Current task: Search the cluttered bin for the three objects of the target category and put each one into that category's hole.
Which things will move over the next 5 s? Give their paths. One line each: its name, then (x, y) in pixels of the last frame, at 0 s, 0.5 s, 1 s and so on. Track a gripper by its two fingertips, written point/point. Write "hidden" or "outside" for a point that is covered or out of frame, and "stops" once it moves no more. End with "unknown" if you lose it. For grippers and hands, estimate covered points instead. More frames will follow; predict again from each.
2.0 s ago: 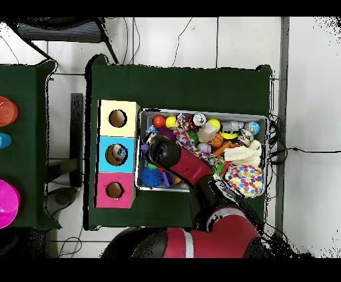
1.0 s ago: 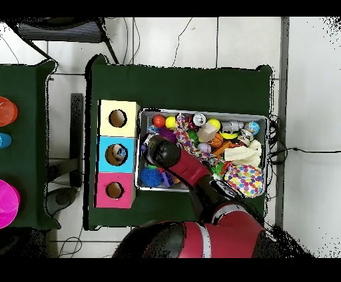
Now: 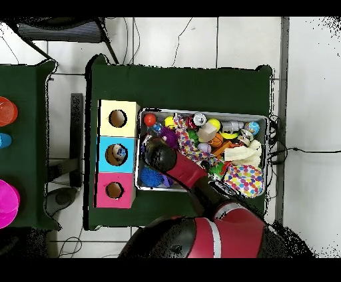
blue and white patterned toy: (156, 129) (153, 131) (149, 134) (146, 134) (142, 139) (139, 144) hidden hidden hidden hidden hidden
red ball: (150, 120) (149, 119) (152, 122) (155, 124) (157, 122) stops
gripper: (150, 139)/(154, 141) (148, 140)/(153, 142) (144, 147)/(148, 148) (145, 145)/(149, 146) (143, 151)/(146, 153) (136, 174)/(140, 176) (128, 203)/(132, 204) (119, 205)/(122, 207) (113, 197)/(116, 199) (108, 194)/(111, 196) (103, 175)/(107, 177)

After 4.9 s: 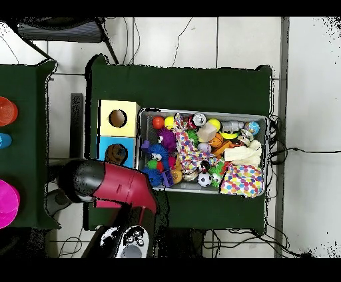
gripper: (104, 183)/(108, 185) (103, 162)/(106, 164) (100, 156)/(103, 158) (100, 158)/(103, 160) (106, 160)/(109, 162) (114, 158)/(117, 160) (119, 163)/(122, 165) (120, 170)/(123, 172) (118, 170)/(121, 173) (114, 170)/(117, 172) (108, 166)/(117, 173)

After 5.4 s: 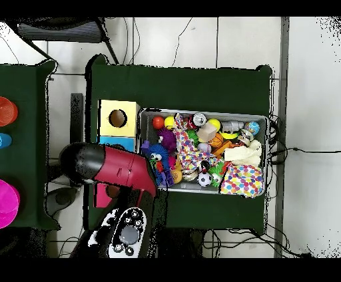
gripper: (107, 163)/(116, 170) (105, 157)/(114, 164) (106, 157)/(116, 163) (145, 145)/(154, 152) (182, 133)/(191, 141) (198, 138)/(208, 145) (212, 133)/(221, 139) (216, 126)/(225, 132) (222, 115)/(231, 120) (233, 107)/(244, 112) (233, 116)/(243, 120)

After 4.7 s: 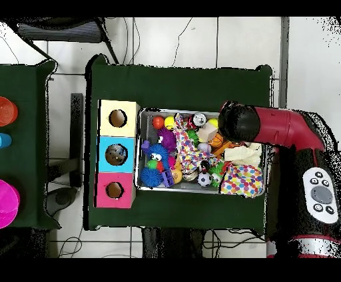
gripper: (235, 108)/(245, 113) (230, 122)/(240, 126) (225, 135)/(235, 138) (230, 133)/(240, 136) (238, 130)/(248, 134) (247, 137)/(257, 141) (255, 145)/(265, 149) (253, 153)/(263, 157) (251, 159)/(260, 164) (254, 162)/(254, 162) (252, 164)/(252, 164)

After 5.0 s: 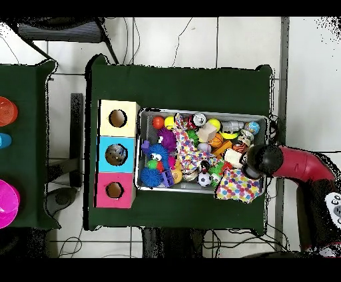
cream cloth: (241, 160) (233, 166) (223, 172) (215, 174) (203, 177) (196, 176) (197, 171) (192, 167) (181, 162) (169, 164) (156, 166)
polka-dot cloth: (238, 186) (234, 199) (228, 217) (224, 230) hidden hidden hidden hidden hidden hidden hidden
gripper: (251, 164)/(251, 164) (238, 175)/(238, 175) (221, 181)/(221, 181) (216, 182)/(216, 182) (207, 179)/(207, 179) (201, 174)/(201, 174) (204, 170)/(204, 170) (199, 168)/(199, 168) (187, 166)/(187, 166) (174, 166)/(174, 166) (159, 168)/(159, 168)

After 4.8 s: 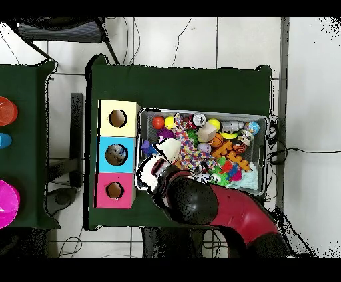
cream cloth: (159, 164) (151, 170) (154, 164) stops
gripper: (164, 165)/(164, 165) (155, 172)/(155, 172) (150, 173)/(160, 178) (150, 171)/(160, 176) (159, 163)/(170, 167) (174, 152)/(185, 155) (188, 144)/(199, 147) (197, 139)/(208, 142) (196, 141)/(205, 144) (196, 138)/(205, 141) (194, 146)/(204, 149)

